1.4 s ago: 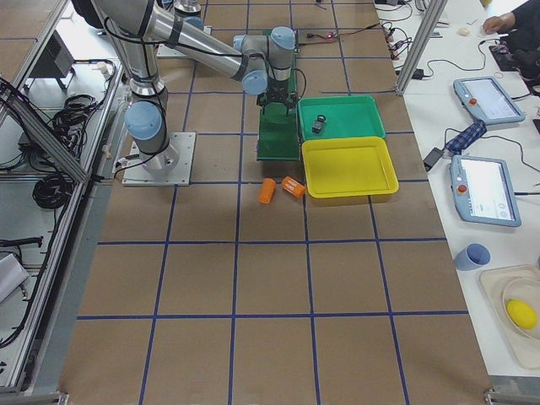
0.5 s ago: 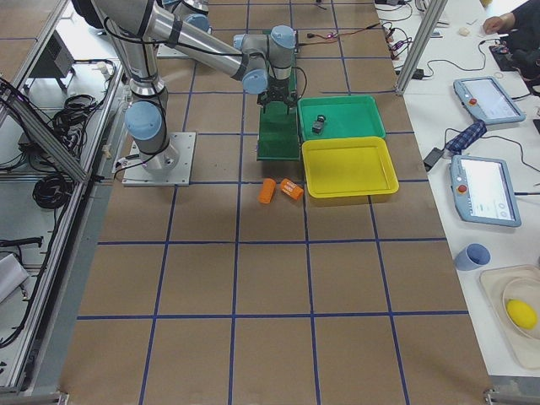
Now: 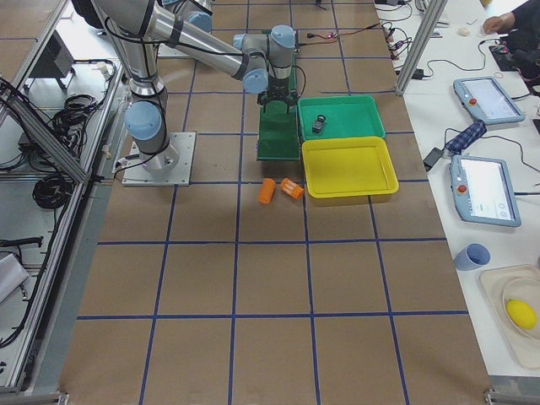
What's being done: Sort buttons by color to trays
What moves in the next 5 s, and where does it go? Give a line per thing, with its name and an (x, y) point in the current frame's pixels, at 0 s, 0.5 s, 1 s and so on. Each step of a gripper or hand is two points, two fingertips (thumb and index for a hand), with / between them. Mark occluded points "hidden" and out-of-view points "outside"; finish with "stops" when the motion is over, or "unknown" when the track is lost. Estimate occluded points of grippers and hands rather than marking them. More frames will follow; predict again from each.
yellow-capped push button: hidden hidden hidden (282, 86) (282, 88) (286, 91) (293, 95) (301, 110) (309, 130) (317, 150) (320, 156)
right gripper: (264, 111)/(288, 112) (265, 105)/(288, 105) (267, 98)/(289, 97) (268, 94)/(289, 91) (269, 94)/(289, 91) (276, 96)/(293, 94) (288, 99)/(299, 98) (295, 113)/(308, 110) (302, 130)/(318, 125) (308, 147)/(329, 141) (297, 139)/(319, 134)
left gripper: outside outside outside outside (299, 12)/(305, 12) (290, 19)/(297, 19) (277, 32)/(284, 32) (275, 35)/(285, 33) (280, 34)/(293, 30) (284, 34)/(300, 27) outside

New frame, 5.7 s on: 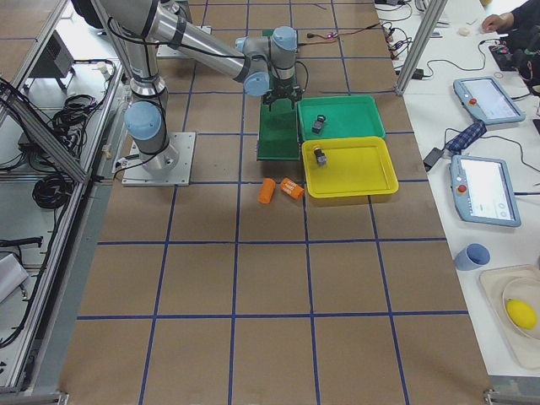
green-capped push button: hidden hidden hidden hidden (284, 95) (301, 99) (314, 103) (312, 106) (311, 109) stops
right gripper: (270, 110)/(293, 108) (266, 105)/(289, 104) (265, 101)/(285, 100) (269, 98)/(283, 98) (279, 98)/(289, 98) (296, 102)/(307, 102) (305, 107)/(317, 106) (290, 114)/(306, 113) (275, 122)/(295, 120) (263, 126)/(286, 124) (263, 122)/(287, 119)

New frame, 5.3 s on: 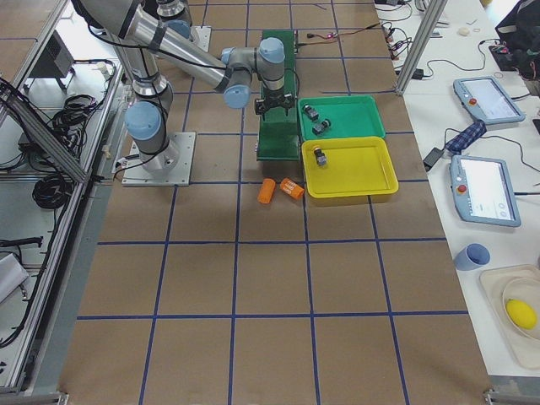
yellow-capped push button: hidden hidden (277, 95) (280, 96) (290, 98) (301, 106) (314, 124) (327, 143) stops
right gripper: (263, 120)/(287, 115) (266, 110)/(289, 107) (267, 103)/(289, 100) (269, 101)/(288, 98) (283, 102)/(297, 100) (295, 109)/(308, 107) (306, 128)/(323, 122) (316, 146)/(339, 138) (312, 121)/(337, 116) (305, 91)/(332, 89) (294, 63)/(320, 67)
human hand: outside outside outside (520, 49)/(510, 49) (513, 51)/(505, 50) (508, 52)/(501, 51) (508, 52)/(501, 51) (508, 52)/(501, 51) (507, 52)/(500, 50) (506, 51)/(499, 49) (504, 44)/(498, 42)

